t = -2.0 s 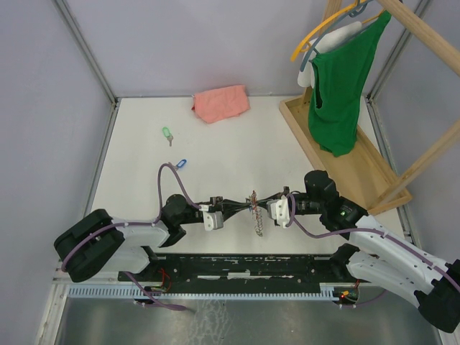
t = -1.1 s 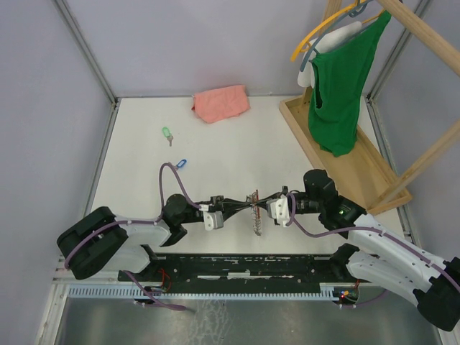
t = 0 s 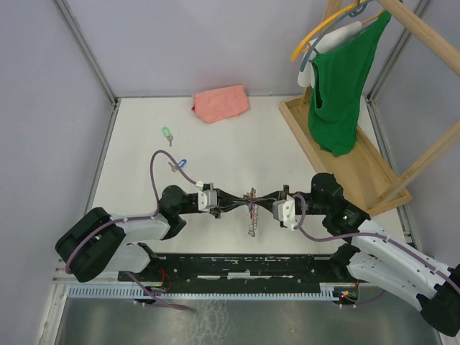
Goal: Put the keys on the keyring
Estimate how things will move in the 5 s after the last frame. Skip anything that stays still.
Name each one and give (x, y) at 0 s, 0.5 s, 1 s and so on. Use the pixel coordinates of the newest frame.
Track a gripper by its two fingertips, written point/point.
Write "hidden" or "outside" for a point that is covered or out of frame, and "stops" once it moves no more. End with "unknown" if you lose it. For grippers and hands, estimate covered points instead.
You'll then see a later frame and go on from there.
red keyring holder with metal rings: (252, 212) (252, 208) (251, 205) (250, 205) (250, 205) (249, 204) (242, 204) (235, 205) (233, 206) stops
key with blue tag: (250, 206) (248, 201) (245, 196) (245, 194) (244, 195) (242, 197) hidden hidden hidden hidden hidden
robot's left gripper: (250, 201)/(250, 201) (250, 202)/(250, 202) (239, 195)/(241, 199) (236, 194)/(238, 201) (243, 191)/(245, 198) (247, 193)/(248, 197) (247, 196)/(247, 196) (240, 198)/(240, 198) stops
robot's right gripper: (252, 201)/(252, 201) (250, 198)/(250, 198) (249, 193)/(249, 193) (247, 193)/(247, 193) (246, 193)/(246, 193) (245, 195)/(245, 195) (246, 195)/(246, 195) (250, 202)/(250, 197) (245, 200)/(244, 194) (241, 204)/(241, 199) (241, 201)/(241, 200)

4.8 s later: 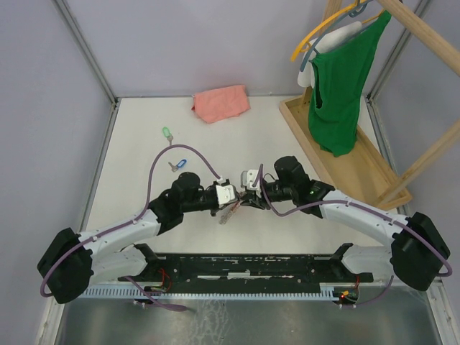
red keyring holder with metal rings: (232, 208) (230, 206) (237, 204) (245, 192) (246, 196) (245, 206) (246, 211) (250, 214) (251, 204) (251, 195) (249, 194)
key with blue tag: hidden hidden (236, 193) (239, 182) (239, 186) (239, 195) (239, 199) (238, 201) (236, 202) (236, 197) (235, 190)
robot's left gripper: (239, 199)/(239, 199) (239, 198)/(239, 200) (233, 191)/(235, 199) (231, 182)/(234, 190) (231, 180)/(235, 188) (236, 185)/(238, 195) (244, 192)/(243, 203) (244, 195)/(243, 204) (240, 195)/(240, 201) (238, 188)/(239, 194) (238, 183)/(240, 187)
robot's right gripper: (241, 204)/(241, 200) (241, 200)/(241, 200) (240, 191)/(240, 191) (240, 180)/(240, 180) (241, 185)/(241, 185) (244, 195)/(244, 195) (244, 197)/(244, 197) (244, 196)/(244, 196) (242, 190)/(242, 190) (243, 183)/(243, 183) (244, 178)/(244, 178)

